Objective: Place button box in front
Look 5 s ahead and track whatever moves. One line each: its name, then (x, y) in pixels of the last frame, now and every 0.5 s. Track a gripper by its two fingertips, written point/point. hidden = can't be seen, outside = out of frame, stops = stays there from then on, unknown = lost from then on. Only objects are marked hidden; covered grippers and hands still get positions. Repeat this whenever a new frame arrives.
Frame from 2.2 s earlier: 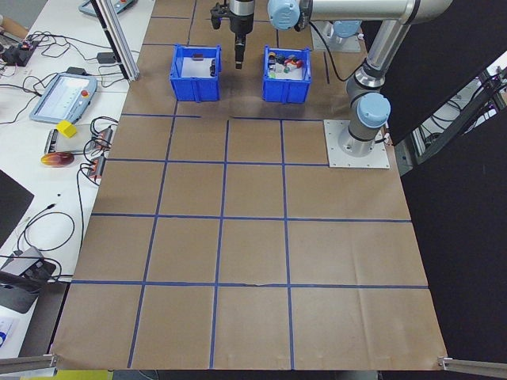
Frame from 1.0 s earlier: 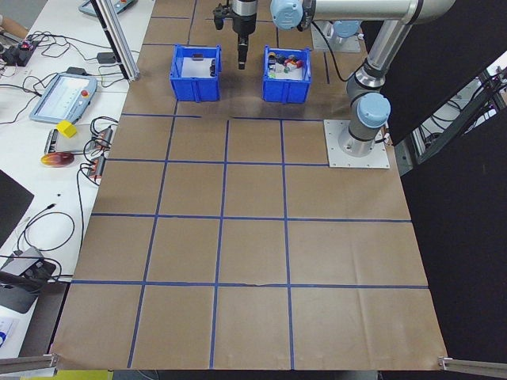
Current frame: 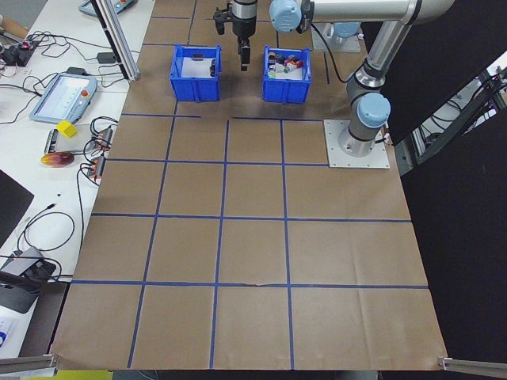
blue bin with colorful buttons: (287, 74) (287, 74) (287, 74) (287, 74) (287, 74) (285, 75) (279, 75) (265, 74) (248, 73) (225, 70) (201, 68)
blue bin with white liner: (196, 73) (196, 73) (196, 73) (196, 73) (196, 73) (194, 73) (190, 72) (184, 51) (183, 31) (197, 21) (211, 10)
right gripper: (244, 71)/(246, 63) (262, 67)/(274, 63) (279, 63)/(301, 63) (286, 65)/(305, 64) (292, 67)/(309, 66) (297, 68)/(310, 68) (298, 69)/(303, 69) (286, 65)/(290, 65) (269, 62)/(274, 62) (245, 62)/(250, 62) (220, 62)/(225, 62)
left gripper: outside outside (201, 21)/(222, 23) (203, 39)/(223, 40) (204, 57)/(224, 57) (206, 68)/(223, 68) (209, 63)/(215, 63) (203, 41)/(208, 41) (199, 23)/(203, 23) outside outside

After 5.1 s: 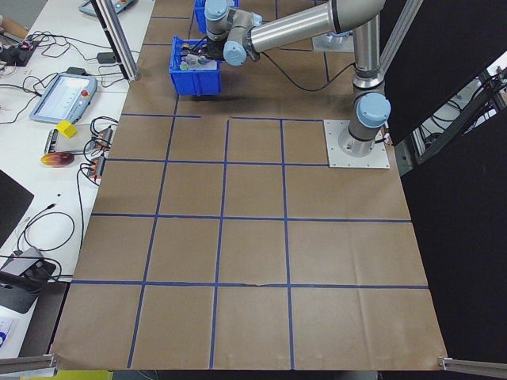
blue bin with white liner: (215, 8) (231, 6) (246, 5) (250, 11) (254, 18) (259, 26) (265, 38) (271, 50) (275, 60) stops
right gripper: (215, 62)/(219, 62) (215, 61)/(221, 61) (216, 61)/(222, 61) (216, 54)/(228, 56) (217, 47)/(234, 52) (221, 43)/(239, 49) (230, 46)/(243, 47) (240, 50)/(246, 46) (247, 52)/(249, 45) stops
left gripper: outside outside outside outside outside (276, 16)/(280, 16) (282, 27)/(285, 27) (287, 38)/(291, 38) (290, 45)/(296, 46) (285, 44)/(300, 45) (281, 43)/(302, 44)

